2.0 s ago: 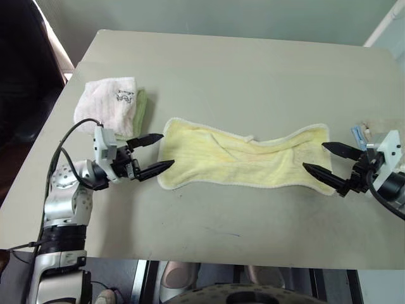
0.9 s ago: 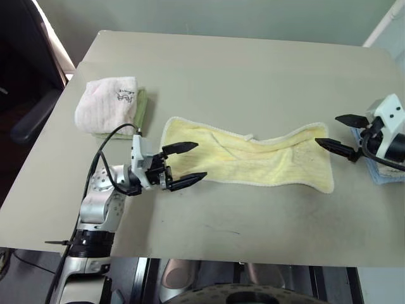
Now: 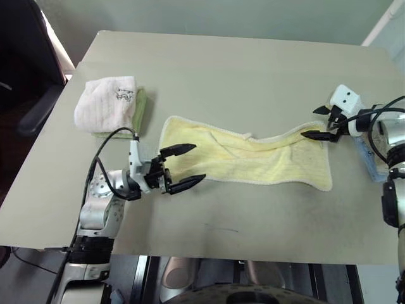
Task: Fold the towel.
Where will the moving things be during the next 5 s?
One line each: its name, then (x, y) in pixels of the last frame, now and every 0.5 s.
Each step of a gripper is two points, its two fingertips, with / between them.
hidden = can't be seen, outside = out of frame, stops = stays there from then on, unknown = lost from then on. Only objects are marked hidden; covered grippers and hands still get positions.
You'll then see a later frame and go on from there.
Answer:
yellow towel: (244, 156) (244, 156) (249, 151) (256, 134) (258, 132) (260, 136) (264, 137) (269, 134) (272, 132) (263, 115) (253, 62)
left gripper: (197, 146)/(206, 175) (190, 137)/(202, 166) (166, 100)/(184, 125) (161, 102)/(177, 123) (169, 106)/(184, 125) (176, 107)/(191, 123) (181, 108)/(194, 121) (185, 113)/(193, 120) (188, 117)/(192, 119) (164, 67)/(166, 68) (143, 0)/(147, 0)
right gripper: (313, 112)/(301, 134) (314, 121)/(309, 126) (325, 101)/(320, 108) (346, 65)/(339, 74) (347, 62)/(343, 73) (342, 68)/(338, 81) (343, 62)/(340, 78) (350, 52)/(346, 68) (354, 46)/(349, 63) (370, 41)/(365, 53) (370, 42)/(366, 46)

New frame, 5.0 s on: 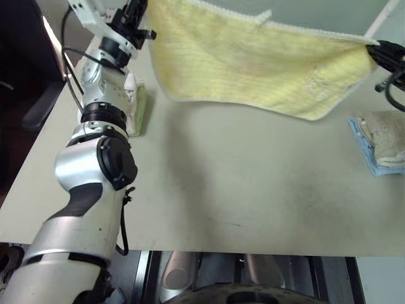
yellow towel: (253, 62) (247, 86) (242, 124) (239, 151) (237, 174) (244, 182) (246, 174) (246, 172) (246, 169) stops
left gripper: (143, 0)/(147, 0) (148, 30)/(152, 31) (155, 68)/(159, 70) (144, 128)/(146, 130) (127, 158)/(130, 161) (135, 165)/(137, 167) (156, 134)/(159, 136) (161, 132)/(164, 134) (162, 129)/(164, 131) (161, 125)/(166, 129) (156, 122)/(163, 129)
right gripper: (370, 42)/(366, 46) (358, 76)/(354, 80) (345, 127)/(342, 131) (342, 161)/(339, 166) (342, 212)/(339, 216) (354, 217)/(351, 221) (344, 182)/(340, 185) (340, 170)/(334, 176) (339, 159)/(330, 169) (342, 154)/(323, 173) (346, 155)/(326, 173)

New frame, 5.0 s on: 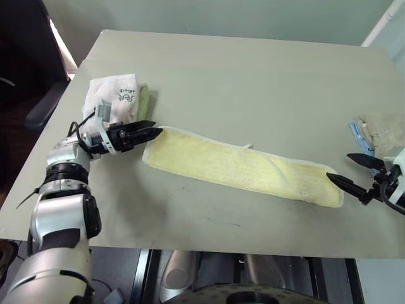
yellow towel: (244, 168) (242, 167) (244, 169) (246, 170) (247, 170) (248, 171) (250, 171) (251, 171) (253, 170) (269, 175) (285, 181)
left gripper: (156, 122)/(163, 129) (155, 122)/(159, 126) (153, 125)/(161, 136) (176, 128)/(179, 147) (214, 135)/(215, 159) (231, 151)/(229, 179) (231, 158)/(228, 188) (232, 156)/(229, 186) (235, 151)/(232, 181) (234, 150)/(231, 180) (232, 149)/(230, 178)
right gripper: (346, 155)/(326, 173) (346, 154)/(326, 172) (344, 152)/(323, 170) (343, 164)/(326, 173) (329, 195)/(329, 205) (322, 198)/(323, 213) (331, 190)/(330, 212) (338, 190)/(338, 208) (341, 193)/(342, 203) (351, 187)/(353, 194) (361, 176)/(363, 182)

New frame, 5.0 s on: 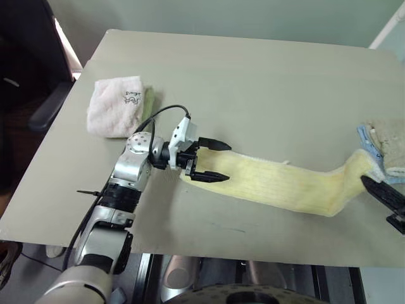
yellow towel: (285, 181) (256, 178) (253, 177) (255, 178) (253, 176) stops
left gripper: (232, 149)/(230, 178) (230, 148)/(228, 177) (227, 148)/(226, 177) (240, 135)/(240, 159) (270, 145)/(270, 148) (277, 187)/(276, 189) (275, 190)/(275, 193) (249, 150)/(256, 165) (220, 148)/(226, 161) (207, 164)/(203, 174) (199, 173)/(188, 182)
right gripper: (361, 176)/(363, 182) (283, 193)/(282, 198) (277, 191)/(274, 199) (292, 176)/(277, 182) (315, 153)/(312, 154) (293, 160)/(291, 161) (289, 161)/(279, 163) (293, 151)/(272, 159) (287, 145)/(266, 158) (284, 147)/(264, 161) (283, 149)/(263, 164)

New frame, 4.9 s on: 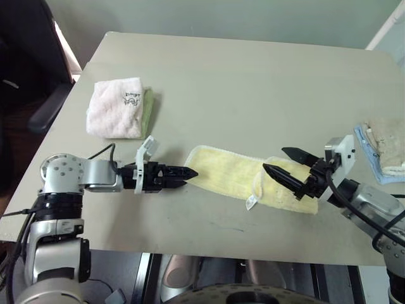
yellow towel: (252, 179) (250, 177) (251, 178) (264, 178) (276, 179) (282, 184) stops
left gripper: (199, 174)/(188, 182) (199, 168)/(187, 179) (195, 166)/(189, 172) (222, 153)/(218, 156) (272, 168)/(268, 170) (307, 192)/(304, 193) (315, 198)/(311, 198) (327, 163)/(314, 154) (295, 162)/(291, 161) (278, 177)/(278, 180) (267, 190)/(267, 193)
right gripper: (282, 149)/(263, 164) (285, 148)/(266, 163) (286, 152)/(266, 166) (308, 155)/(286, 168) (333, 155)/(308, 167) (347, 158)/(318, 168) (355, 157)/(324, 166) (349, 152)/(323, 161) (309, 159)/(300, 163) (293, 167)/(289, 169) (302, 167)/(296, 170)

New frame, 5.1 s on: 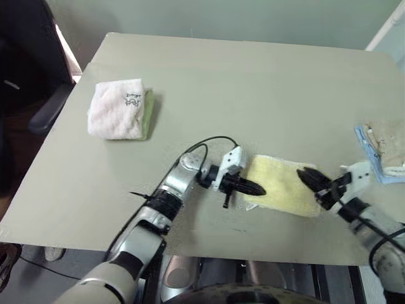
yellow towel: (283, 186) (285, 189) (285, 189) (283, 188) (290, 180) (328, 144) (381, 106) (399, 112) (399, 112) (398, 150) (398, 127)
left gripper: (266, 192)/(265, 194) (254, 176)/(253, 178) (242, 160)/(242, 162) (242, 159)/(242, 161) (242, 157)/(242, 159) (244, 153)/(244, 155) (245, 151)/(245, 153) stops
right gripper: (304, 167)/(297, 170) (316, 176)/(314, 178) (314, 198)/(325, 196) (306, 196)/(315, 198) (312, 184)/(317, 188) (349, 140)/(353, 145) outside outside outside outside outside

